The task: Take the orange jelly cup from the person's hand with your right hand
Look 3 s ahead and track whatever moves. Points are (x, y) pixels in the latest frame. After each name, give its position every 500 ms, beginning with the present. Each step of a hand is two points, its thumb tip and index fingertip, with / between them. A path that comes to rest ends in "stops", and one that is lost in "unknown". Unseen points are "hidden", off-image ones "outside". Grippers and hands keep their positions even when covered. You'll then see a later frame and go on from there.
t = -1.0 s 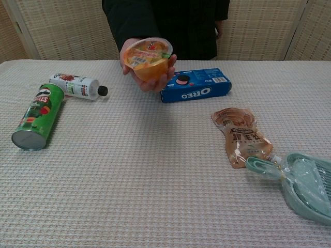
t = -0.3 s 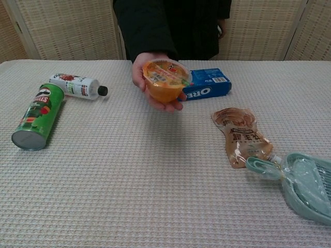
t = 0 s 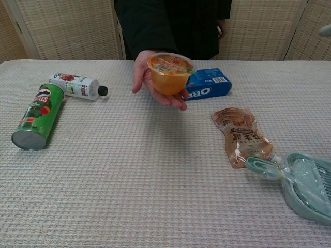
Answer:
orange jelly cup: (171, 73) (165, 71) (159, 68) (159, 66) (215, 42) (227, 88) (205, 119)
hand (human, offering) on the left: (134, 92)/(168, 105) (131, 93)/(165, 103) (131, 91)/(159, 102) (128, 92)/(158, 102) (129, 90)/(161, 102) (118, 77)/(150, 90) (119, 73)/(151, 87)
right hand (robot): (330, 98)/(319, 33) (223, 103)/(182, 41) (170, 94)/(134, 42) (156, 85)/(135, 60) (205, 58)/(188, 38) (219, 104)/(202, 87) (201, 135)/(178, 110)
hand (human, lowered) on the right: (219, 34)/(220, 39) (219, 34)/(220, 40) outside outside outside (221, 40)/(223, 45) (222, 41)/(223, 46)

